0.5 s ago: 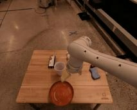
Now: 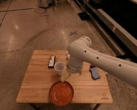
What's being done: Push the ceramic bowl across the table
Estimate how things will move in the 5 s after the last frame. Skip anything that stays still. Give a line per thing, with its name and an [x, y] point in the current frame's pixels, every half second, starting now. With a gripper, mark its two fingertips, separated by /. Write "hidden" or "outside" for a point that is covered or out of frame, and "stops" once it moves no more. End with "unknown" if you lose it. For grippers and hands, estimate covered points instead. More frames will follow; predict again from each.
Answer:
red-brown ceramic bowl: [61, 94] [61, 94] [61, 94] [61, 94] [61, 94] [61, 94] [61, 94] [61, 94] [63, 93] [66, 92] [72, 90]
robot's right gripper: [78, 75]/[63, 82] [78, 75]/[63, 82] [78, 75]/[63, 82] [78, 75]/[63, 82] [78, 75]/[63, 82] [79, 79]/[64, 86] [79, 84]/[66, 90] [81, 85]/[68, 91] [84, 84]/[71, 90] [90, 84]/[76, 90] [95, 83]/[81, 88]

